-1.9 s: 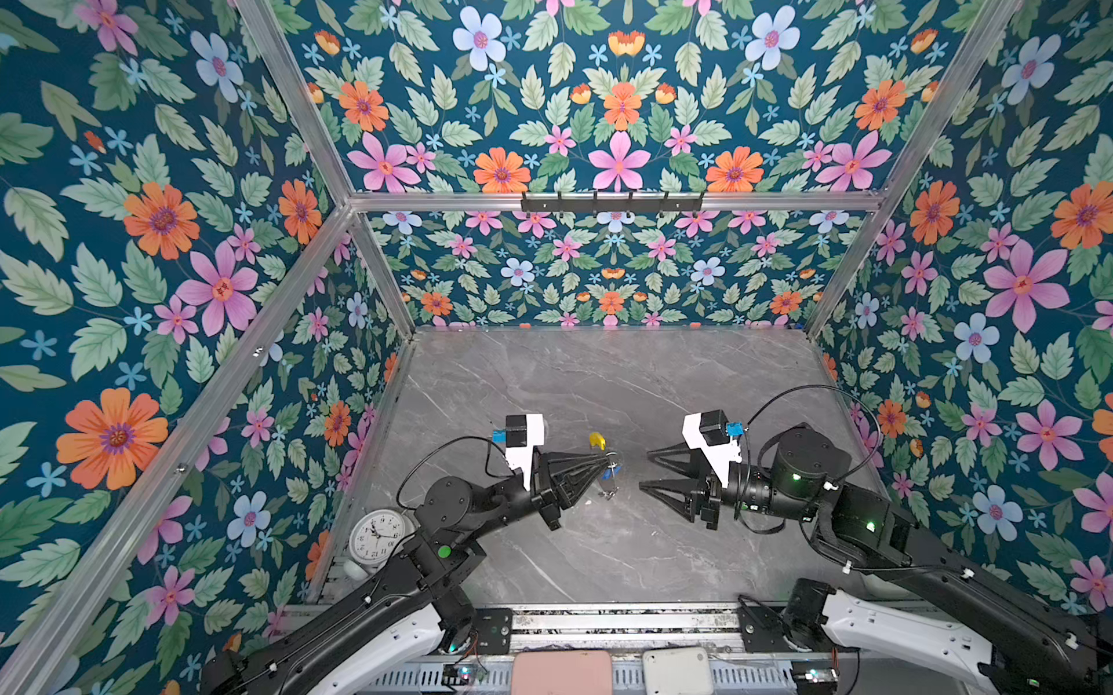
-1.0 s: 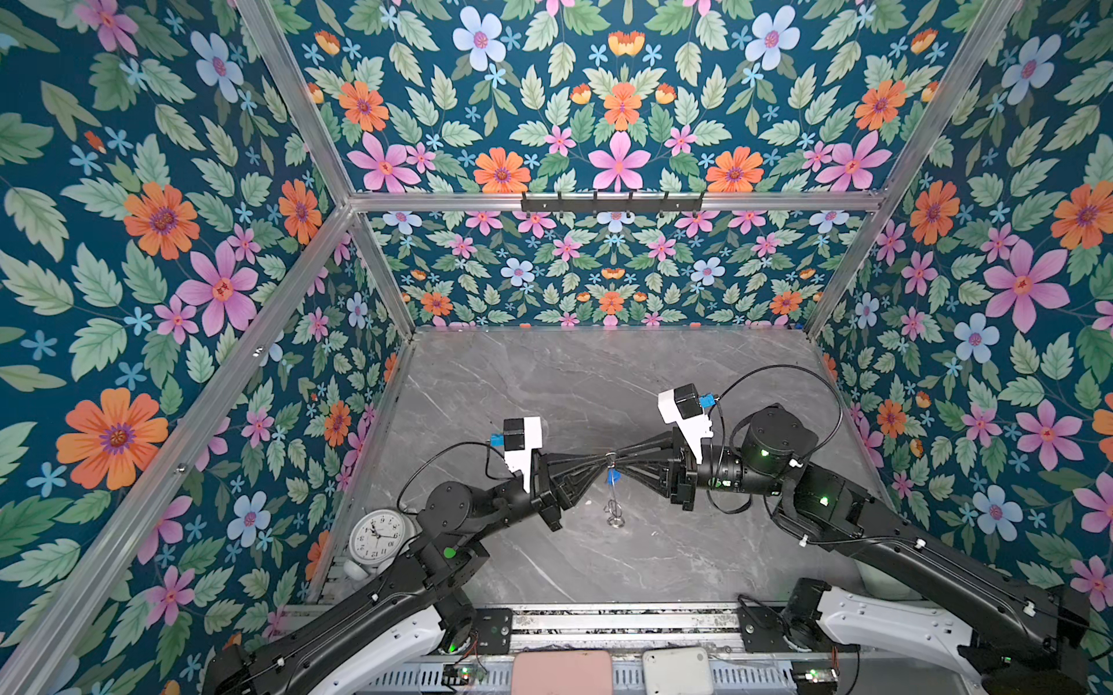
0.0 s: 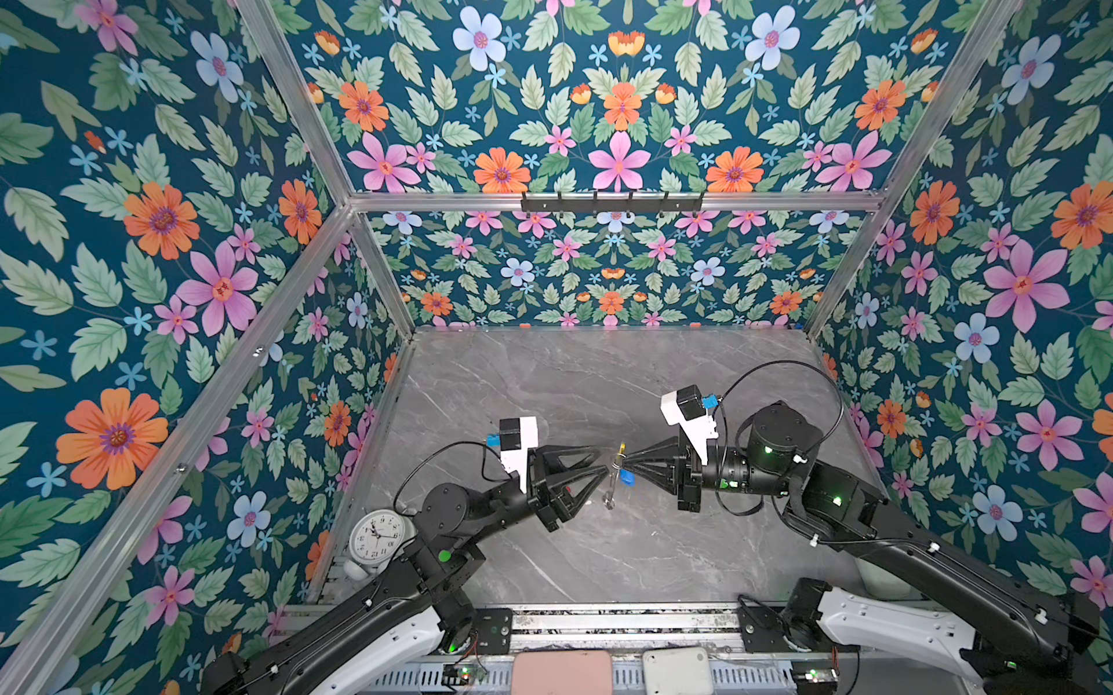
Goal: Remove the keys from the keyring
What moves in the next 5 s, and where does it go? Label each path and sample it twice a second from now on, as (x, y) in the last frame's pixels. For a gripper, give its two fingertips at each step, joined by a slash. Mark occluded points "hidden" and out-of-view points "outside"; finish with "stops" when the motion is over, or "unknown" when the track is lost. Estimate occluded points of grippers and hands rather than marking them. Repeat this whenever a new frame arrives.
large metal keyring: (614, 481) (631, 499) (635, 507) (635, 513) (629, 510) (625, 504) (627, 502) (624, 498) stops
blue-headed key: (626, 474) (640, 490) (643, 498) (644, 502) (637, 497) (630, 488) (630, 488) (628, 486) (625, 487) (619, 491) (627, 485)
yellow-headed key: (621, 452) (638, 473) (639, 478) (639, 483) (632, 480) (622, 469) (622, 467) (619, 465) (616, 467) (616, 471) (617, 461)
robot's left gripper: (601, 449)/(607, 468) (621, 461)/(627, 476) (633, 478)/(636, 490) (637, 487)/(638, 491) (635, 487)/(635, 488) (622, 475)/(622, 475) stops
robot's right gripper: (623, 462)/(623, 461) (640, 478)/(640, 477) (643, 492)/(643, 491) (641, 492)/(641, 491) (639, 492)/(640, 483) (643, 487)/(649, 461) (635, 491)/(638, 465) (631, 489)/(631, 481) (630, 488)/(630, 487) (624, 493)/(624, 492) (632, 505)/(632, 482)

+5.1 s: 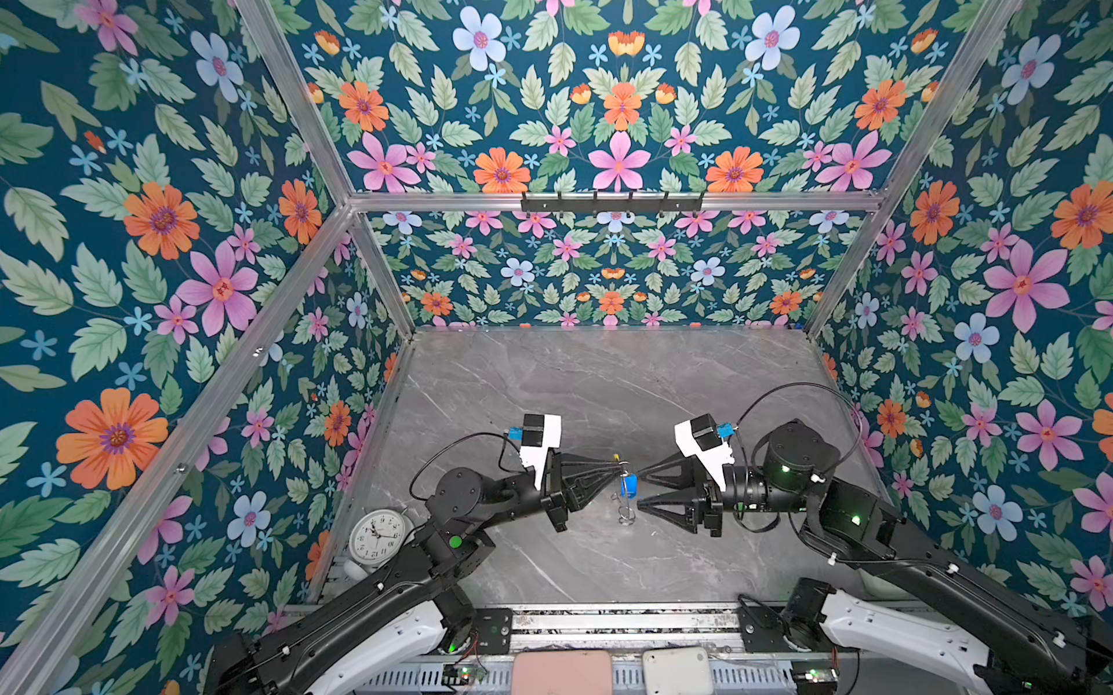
yellow-headed key: (617, 459) (615, 459) (615, 458) (620, 459) (634, 468) (636, 479) (631, 474) (626, 469) (623, 465) (621, 464) (612, 463)
robot's left gripper: (622, 467)/(622, 467) (622, 465)/(622, 466) (621, 464)/(621, 465) (621, 461)/(623, 467) (626, 461)/(630, 478) (634, 482)/(635, 487) (631, 486)/(631, 487) (622, 477)/(622, 478) stops
robot's right gripper: (638, 503)/(638, 477) (632, 472)/(635, 449) (627, 467)/(628, 460) (629, 466)/(630, 465) (635, 477)/(635, 476) (639, 487)/(639, 487) (636, 484)/(636, 482) (639, 494)/(642, 470) (631, 491)/(631, 480) (628, 490)/(628, 489) (620, 492)/(620, 491)

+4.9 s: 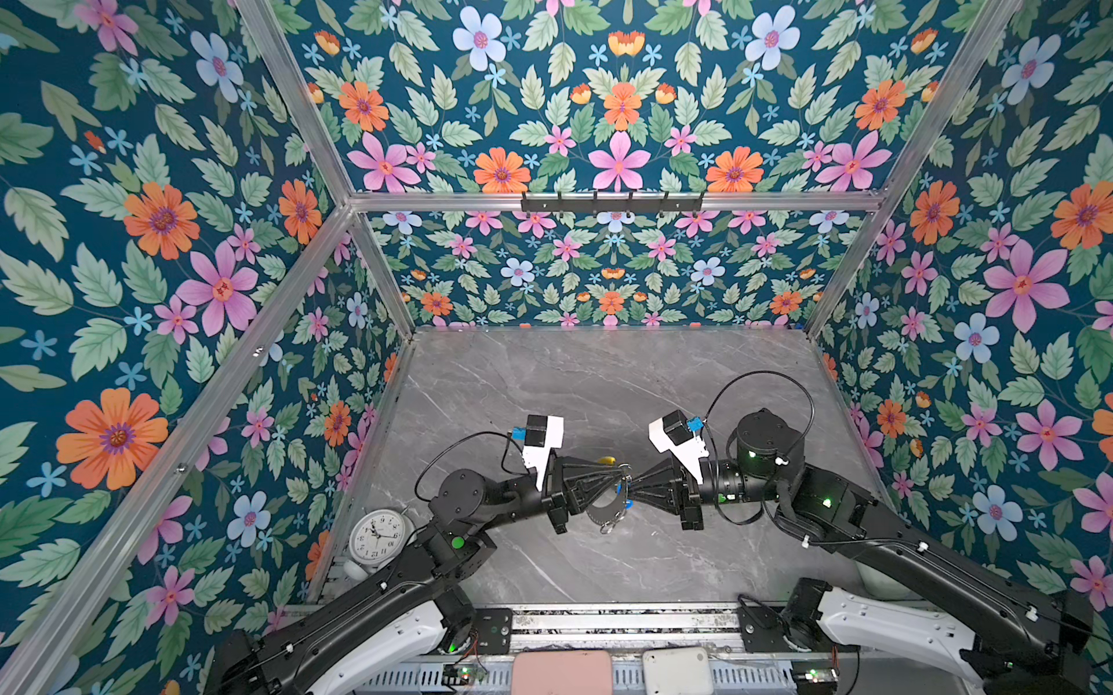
large metal keyring: (609, 497) (621, 501) (632, 503) (632, 500) (626, 499) (627, 497) (629, 497) (629, 503) (626, 510) (638, 513) (637, 509)
yellow-headed key: (610, 462) (621, 465) (628, 468) (622, 468) (621, 464) (620, 465) (624, 466) (629, 473) stops
robot's left gripper: (622, 470)/(622, 471) (623, 471)/(623, 472) (618, 469)/(618, 470) (620, 469)/(620, 470) (618, 470)/(618, 471) (617, 469)/(617, 469) (617, 464)/(619, 475) (621, 468)/(625, 482) (630, 486)/(632, 493) stops
robot's right gripper: (622, 492)/(622, 491) (618, 492)/(618, 492) (641, 496)/(644, 474) (632, 469)/(635, 451) (626, 468)/(627, 461) (624, 469)/(624, 468) (628, 471)/(628, 470) (636, 482)/(636, 482) stops

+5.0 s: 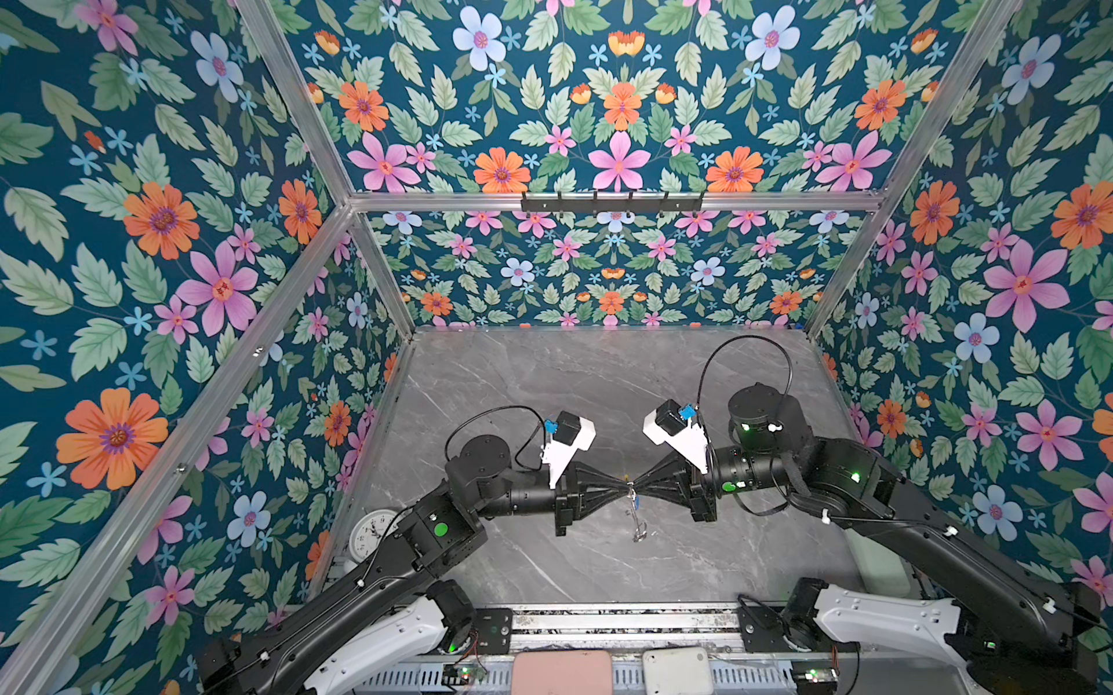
large metal keyring: (637, 509) (632, 504) (628, 499) (619, 497) (617, 499) (603, 493) (614, 492) (619, 492) (618, 493) (623, 496) (627, 498)
yellow-headed key: (628, 480) (623, 474) (619, 468) (614, 464) (617, 462) (612, 462) (615, 460) (619, 459) (620, 460) (620, 462) (628, 468)
robot's left gripper: (629, 489)/(629, 490) (623, 483)/(623, 484) (626, 481)/(626, 482) (620, 473)/(620, 474) (619, 468)/(619, 469) (622, 470)/(622, 471) (620, 469)/(621, 470) (621, 472)/(621, 472) (618, 470)/(618, 470) (617, 469)/(617, 469) (621, 464)/(625, 479)
robot's right gripper: (635, 488)/(635, 486) (641, 496)/(647, 467) (630, 493)/(634, 472) (629, 486)/(629, 485) (620, 494)/(621, 492) (615, 496)/(615, 495) (635, 504)/(638, 484) (636, 474)/(640, 452) (627, 472)/(629, 464) (629, 470)/(629, 469) (637, 475)/(637, 474)

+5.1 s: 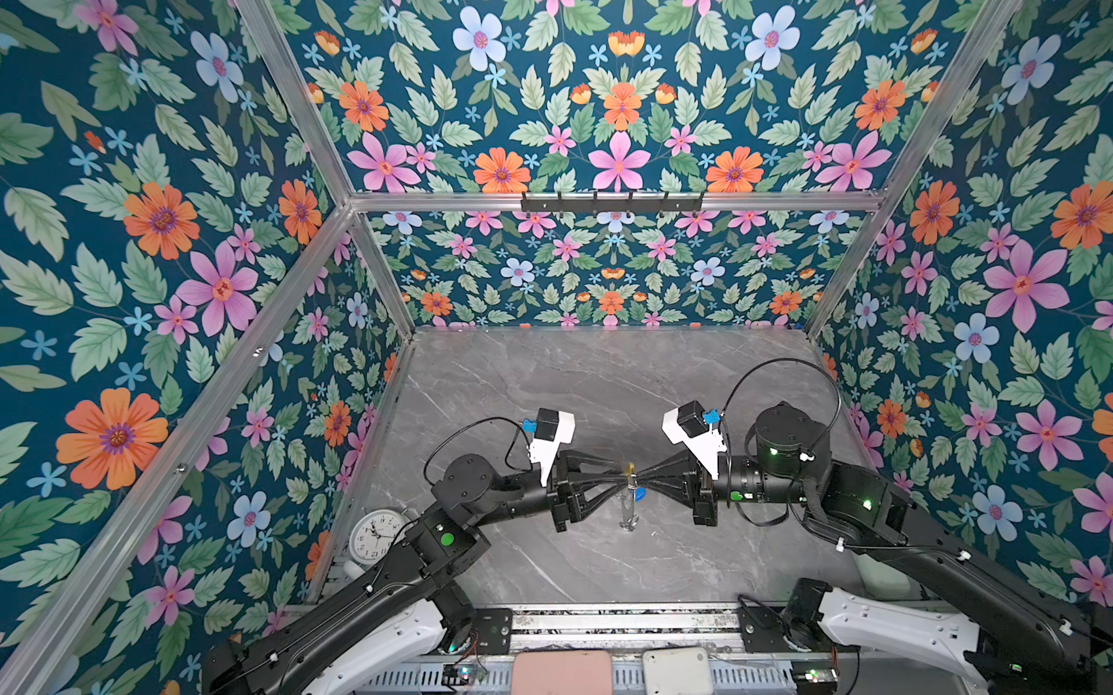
blue-headed key: (638, 490) (640, 497) (638, 499) (631, 492) (631, 488) (629, 489) (626, 489) (622, 487) stops
robot's right gripper: (638, 479)/(638, 478) (639, 483)/(639, 482) (638, 485)/(638, 484) (641, 496)/(646, 468) (629, 495)/(633, 472) (625, 488)/(626, 486) (617, 494)/(617, 493) (615, 496)/(615, 495) (643, 496)/(646, 470) (624, 476)/(627, 459) (620, 474)/(621, 470)

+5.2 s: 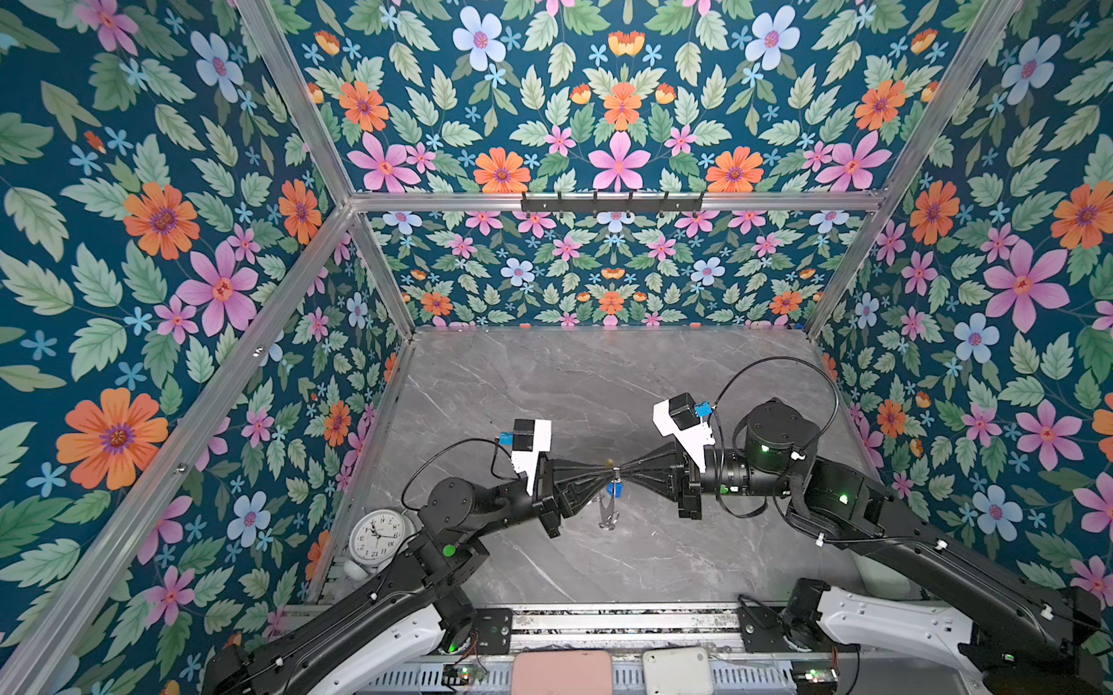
large metal keyring: (609, 497) (614, 499) (633, 506) (636, 513) (636, 512) (626, 509) (619, 500) (617, 497) (606, 493) (602, 500) (600, 502)
blue-headed key: (614, 487) (621, 488) (635, 499) (637, 504) (633, 504) (623, 493) (619, 484) (616, 480) (620, 487) (604, 490) (603, 493)
yellow-headed key: (612, 464) (623, 474) (632, 479) (633, 486) (630, 486) (618, 475) (612, 465) (612, 461) (599, 458) (597, 464) (600, 467)
robot's left gripper: (614, 471)/(614, 472) (611, 464)/(614, 479) (628, 481)/(631, 491) (634, 489)/(635, 491) (633, 490)/(633, 490) (618, 481)/(618, 482) (615, 469)/(615, 470) stops
robot's right gripper: (620, 472)/(620, 471) (630, 470)/(630, 470) (638, 484)/(638, 483) (637, 486)/(637, 485) (636, 486)/(636, 484) (642, 488)/(648, 462) (624, 489)/(630, 461) (617, 477)/(619, 469) (617, 479)/(618, 478) (607, 489)/(607, 488) (607, 493)/(607, 491)

